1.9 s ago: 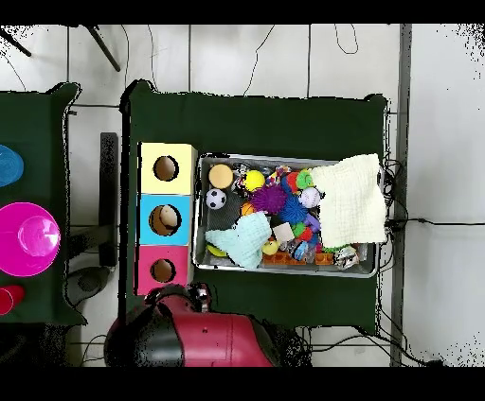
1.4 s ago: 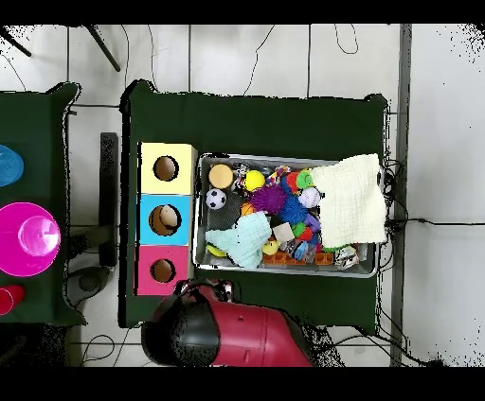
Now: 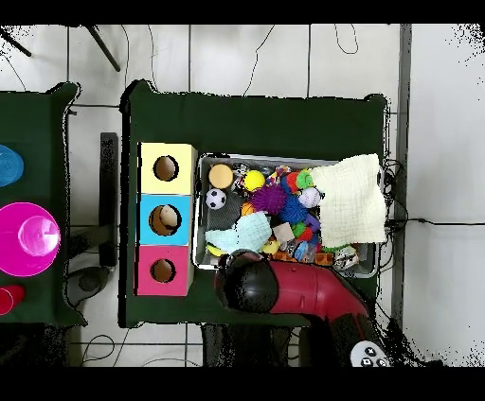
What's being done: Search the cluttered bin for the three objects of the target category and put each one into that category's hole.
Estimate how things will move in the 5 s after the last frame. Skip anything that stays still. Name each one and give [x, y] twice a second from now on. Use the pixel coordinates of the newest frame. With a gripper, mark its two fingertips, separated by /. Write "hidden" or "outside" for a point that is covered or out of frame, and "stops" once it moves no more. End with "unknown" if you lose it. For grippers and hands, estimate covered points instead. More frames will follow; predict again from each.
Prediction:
gripper: [239, 258]/[255, 257] [254, 257]/[270, 256] [266, 260]/[281, 258] [271, 255]/[286, 253] [273, 248]/[289, 246] [277, 242]/[293, 240] [277, 244]/[292, 241] [272, 249]/[287, 246] [268, 251]/[282, 247] [262, 250]/[276, 246] [261, 249]/[275, 245]

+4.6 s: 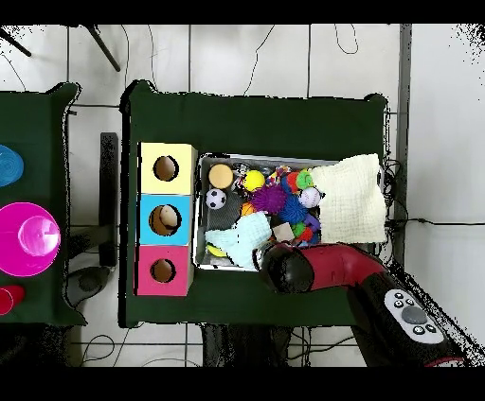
gripper: [261, 250]/[275, 246] [261, 249]/[275, 244] [264, 244]/[278, 239] [269, 237]/[283, 232] [271, 238]/[285, 233] [271, 239]/[285, 235] [267, 243]/[280, 238] [265, 245]/[279, 240] [264, 246]/[277, 241] [265, 246]/[276, 241] [271, 244]/[271, 244]

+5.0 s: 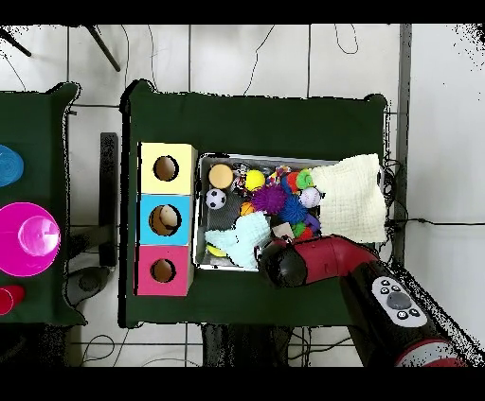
gripper: [271, 244]/[271, 244] [272, 243]/[272, 243] [278, 240]/[278, 240] [285, 239]/[285, 239] [288, 237]/[288, 237] [279, 235]/[279, 235] [264, 232]/[264, 232] [248, 231]/[249, 230] [231, 241]/[231, 241] [214, 256]/[214, 256] [201, 268]/[201, 268]

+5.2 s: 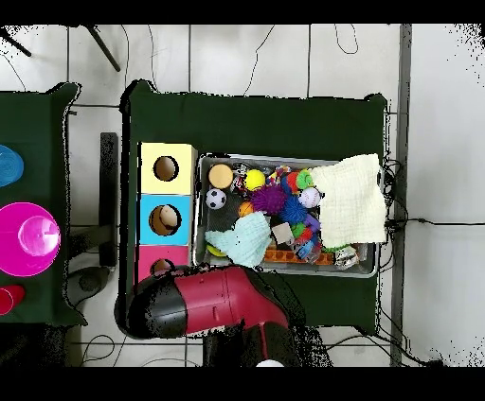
gripper: [198, 272]/[198, 272] [184, 278]/[184, 278] [170, 284]/[170, 284] [167, 284]/[168, 284] [167, 277]/[167, 277] [163, 265]/[163, 265] [160, 260]/[161, 260] [161, 256]/[162, 256] [164, 250]/[164, 250] [168, 250]/[168, 250] [172, 253]/[172, 253]

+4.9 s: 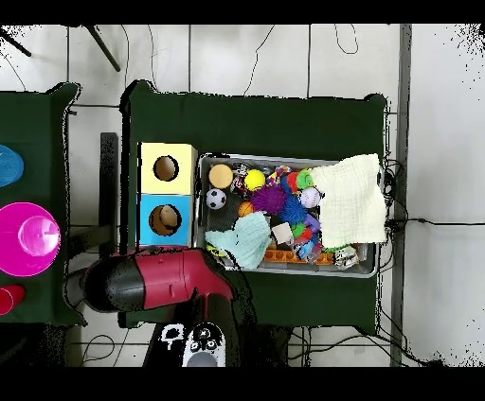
gripper: [172, 251]/[172, 251] [172, 259]/[172, 259] [167, 264]/[167, 264] [157, 269]/[157, 269] [157, 269]/[157, 269] [158, 270]/[158, 270] [158, 269]/[158, 269] [160, 266]/[160, 266] [163, 266]/[163, 266] stops

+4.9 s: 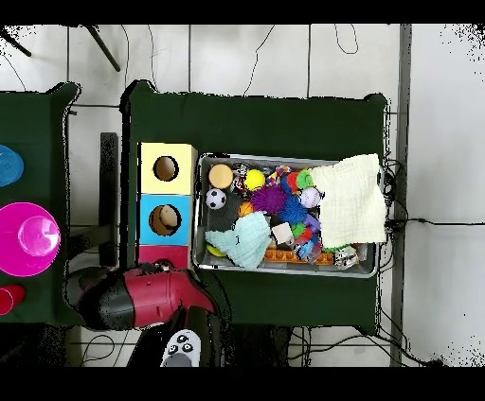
gripper: [164, 264]/[164, 264] [166, 262]/[166, 262] [167, 261]/[167, 261] [169, 267]/[169, 267] [170, 268]/[171, 268] [174, 266]/[174, 266] [176, 266]/[176, 266] [176, 266]/[176, 266] [172, 268]/[172, 268] stops

